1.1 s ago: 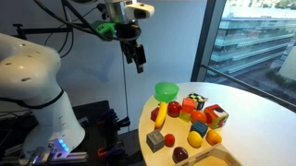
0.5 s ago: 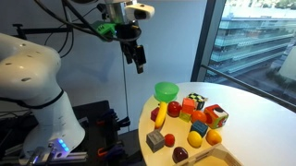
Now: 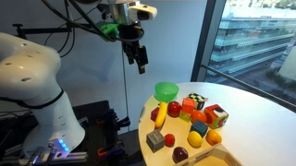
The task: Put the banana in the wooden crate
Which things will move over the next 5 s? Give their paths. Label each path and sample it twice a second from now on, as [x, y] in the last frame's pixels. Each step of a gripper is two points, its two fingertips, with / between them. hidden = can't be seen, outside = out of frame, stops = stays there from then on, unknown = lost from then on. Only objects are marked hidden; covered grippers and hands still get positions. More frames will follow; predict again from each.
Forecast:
gripper: [141, 74]/[132, 65] [148, 79]/[138, 70] [155, 87]/[145, 78] [162, 92]/[149, 84] [165, 93]/[151, 86] [164, 94]/[150, 87] [164, 98]/[150, 91] [168, 102]/[152, 96] [169, 107]/[153, 101] [168, 113]/[156, 108] [166, 114]/[159, 111]

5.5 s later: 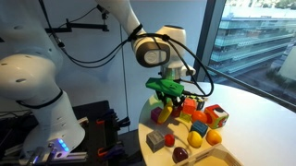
yellow banana: [165, 112] [173, 119] [179, 133] [179, 154] [183, 164] hidden hidden hidden hidden hidden hidden
gripper: [173, 111]/[165, 108] [182, 118]/[174, 114] [192, 136]/[182, 129] [193, 159]/[183, 149] outside outside outside outside/[176, 150] [186, 144]/[171, 125] [176, 122]/[162, 107] [168, 105]/[154, 93]

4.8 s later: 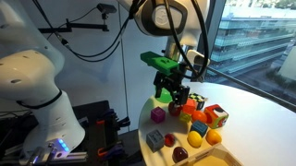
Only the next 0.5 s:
gripper: [171, 112]/[157, 99] [165, 96]/[151, 84]

